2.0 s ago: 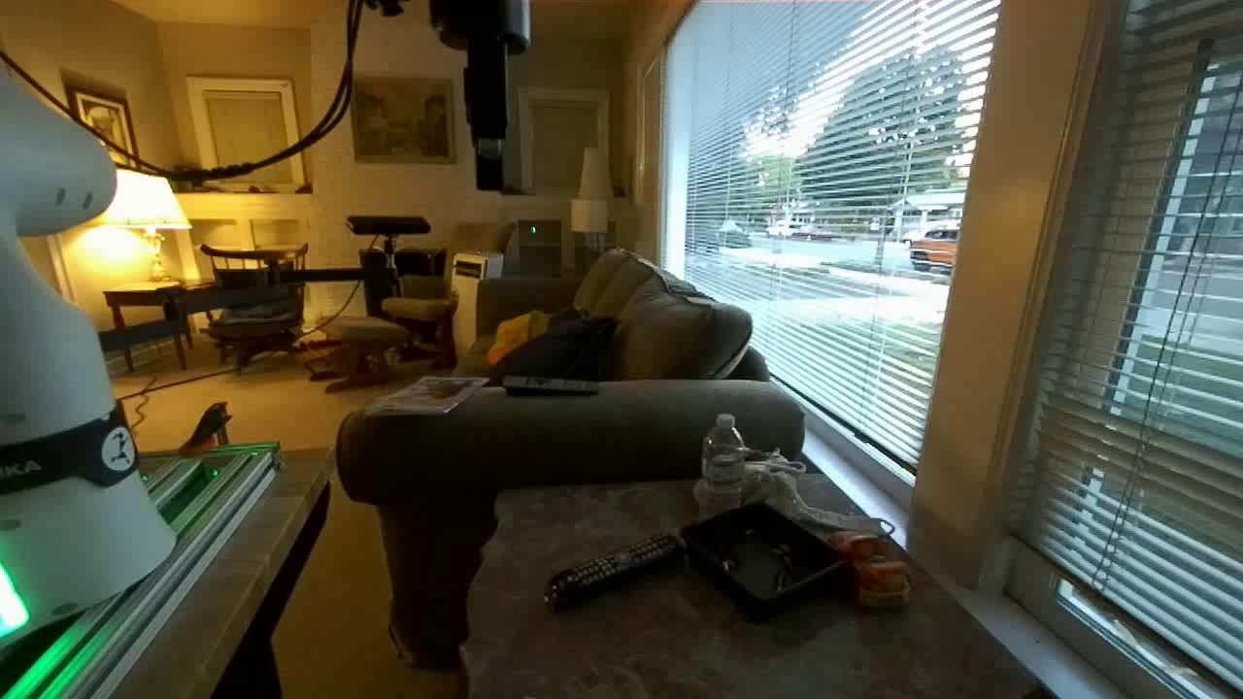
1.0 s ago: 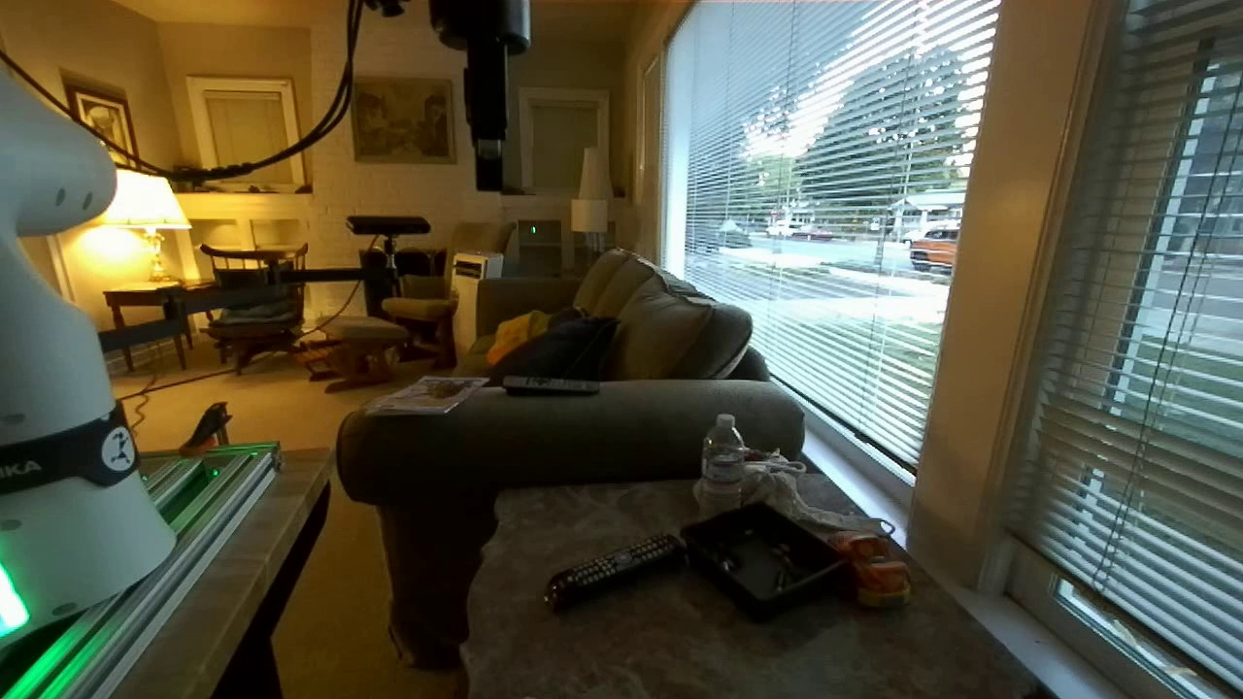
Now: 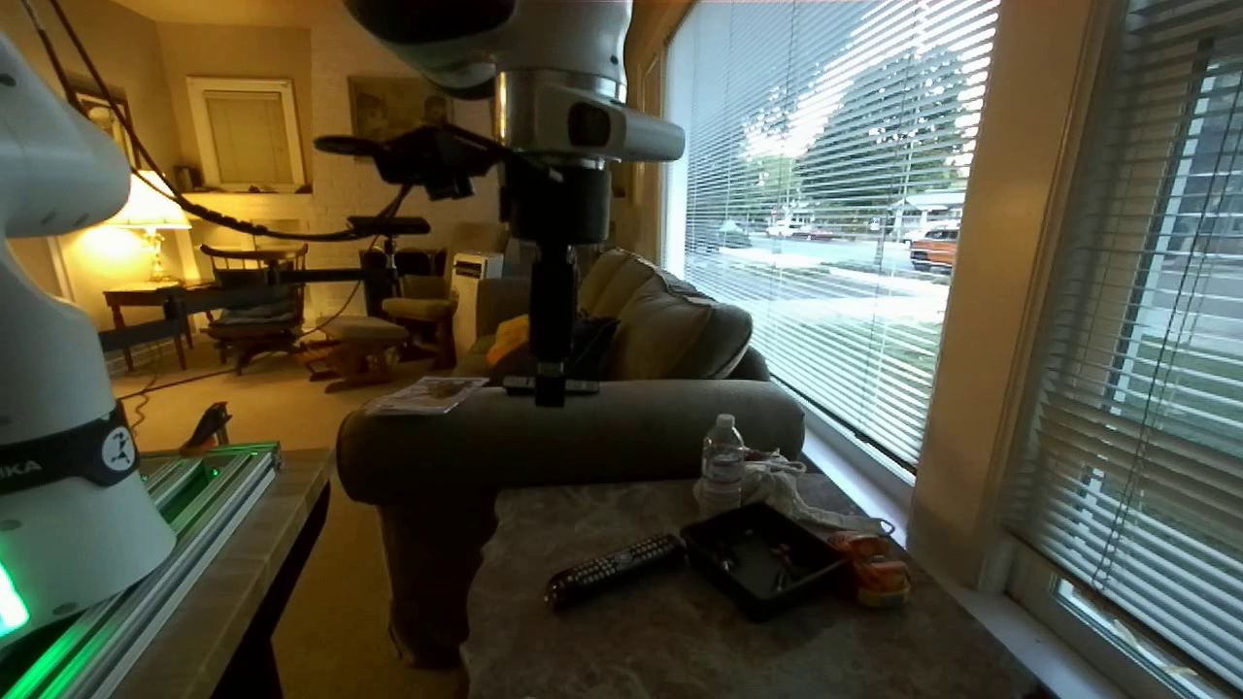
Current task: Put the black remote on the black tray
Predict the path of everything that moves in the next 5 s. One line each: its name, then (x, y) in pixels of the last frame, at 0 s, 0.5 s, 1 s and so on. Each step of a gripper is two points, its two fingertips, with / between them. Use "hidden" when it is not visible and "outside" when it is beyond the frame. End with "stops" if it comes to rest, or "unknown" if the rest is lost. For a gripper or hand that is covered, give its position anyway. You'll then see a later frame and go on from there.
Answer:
gripper: (550, 402)/(555, 367) (599, 433)/(584, 393) (599, 439)/(581, 399) (614, 487)/(584, 443) (667, 537)/(621, 501) (676, 545)/(630, 509) (672, 546)/(627, 509) (666, 558)/(626, 520) (663, 577)/(627, 538) (664, 580)/(632, 541) (660, 583)/(638, 555)

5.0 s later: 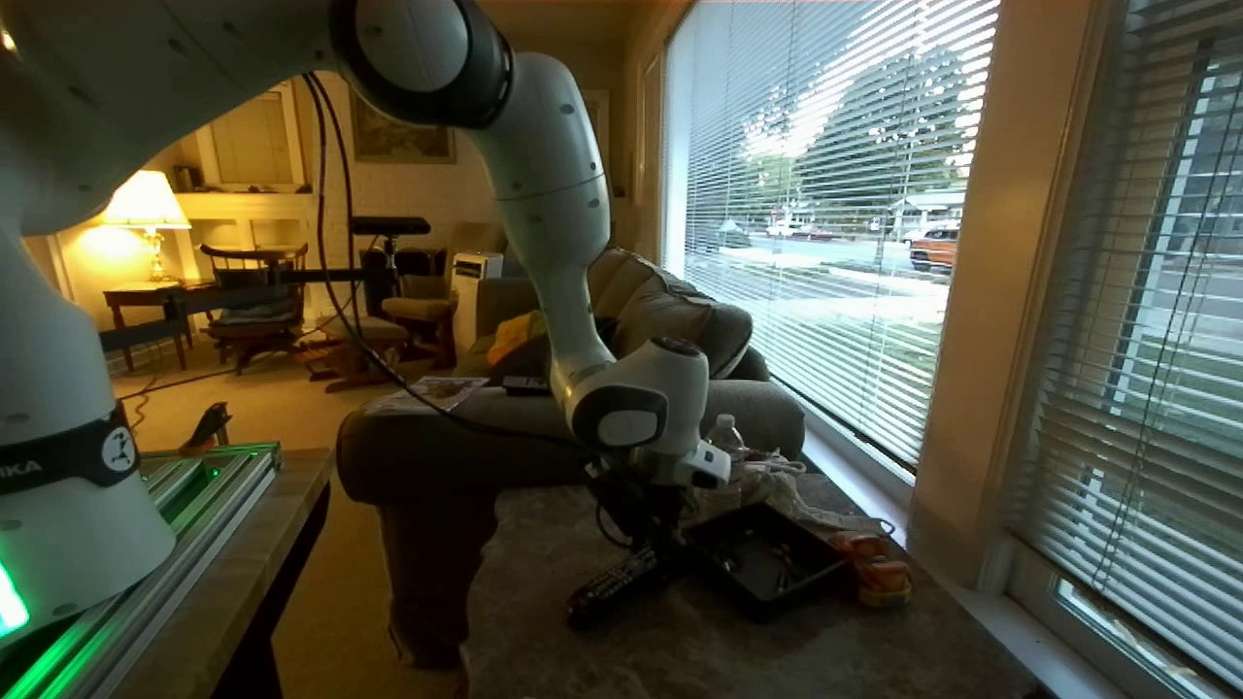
black remote: (623, 582) (623, 575) (618, 557) (613, 524) (640, 534) (656, 549) stops
gripper: (660, 583)/(638, 555) (657, 577)/(638, 553) (647, 559)/(628, 538) (640, 513)/(621, 495) (651, 467)/(633, 452) (638, 466)/(620, 451) (635, 502)/(604, 476) (648, 561)/(612, 531) (663, 572)/(625, 540) (671, 569)/(632, 537) (671, 576)/(637, 547)

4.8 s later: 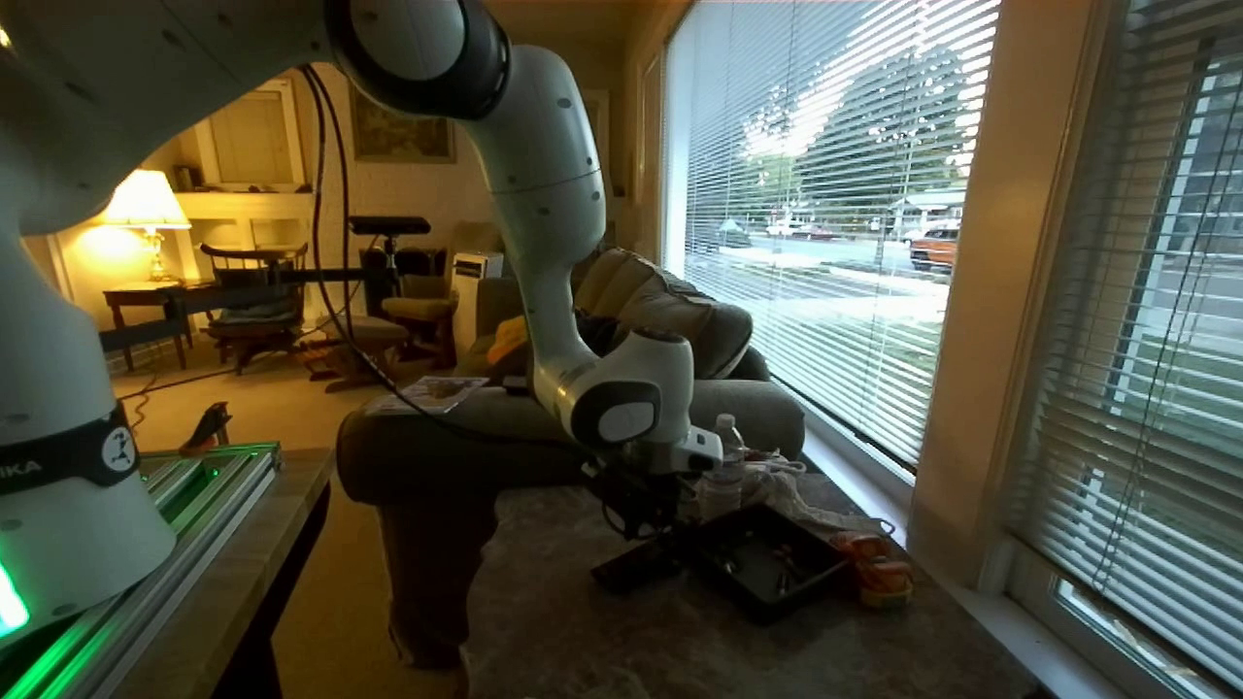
black remote: (656, 553) (655, 553) (653, 552) (636, 530) (612, 498) (606, 482) (628, 482) (658, 484) (693, 487) (727, 494) (744, 507)
gripper: (672, 572)/(634, 539) (670, 577)/(647, 557) (668, 575)/(646, 555) (641, 548)/(619, 532) (621, 511)/(599, 498) (611, 498)/(591, 484) (621, 497)/(604, 483) (687, 506)/(669, 488) (721, 504)/(701, 486) (736, 518)/(713, 499) (762, 524)/(735, 506)

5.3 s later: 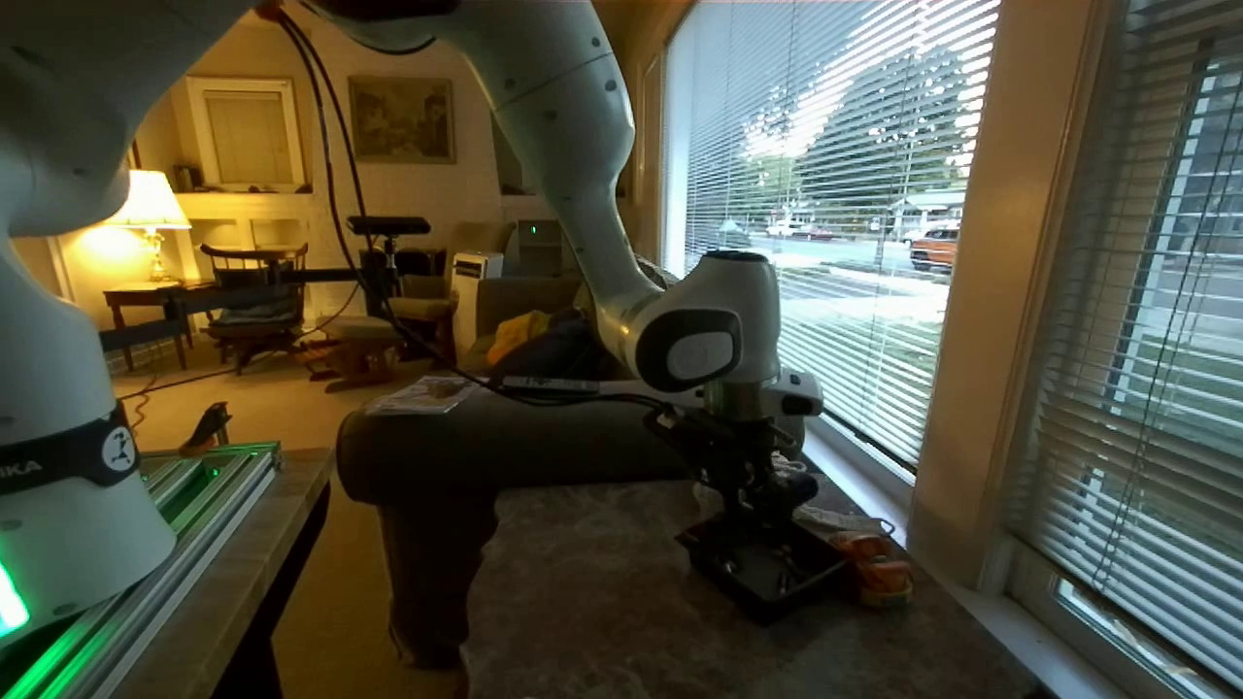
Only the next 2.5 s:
black remote: (750, 515) (761, 526) (772, 537) (781, 555) stops
gripper: (761, 536)/(734, 517) (775, 560)/(747, 538) (789, 562)/(761, 540) (804, 565)/(760, 532) (803, 548)/(754, 515) (754, 523)/(709, 495)

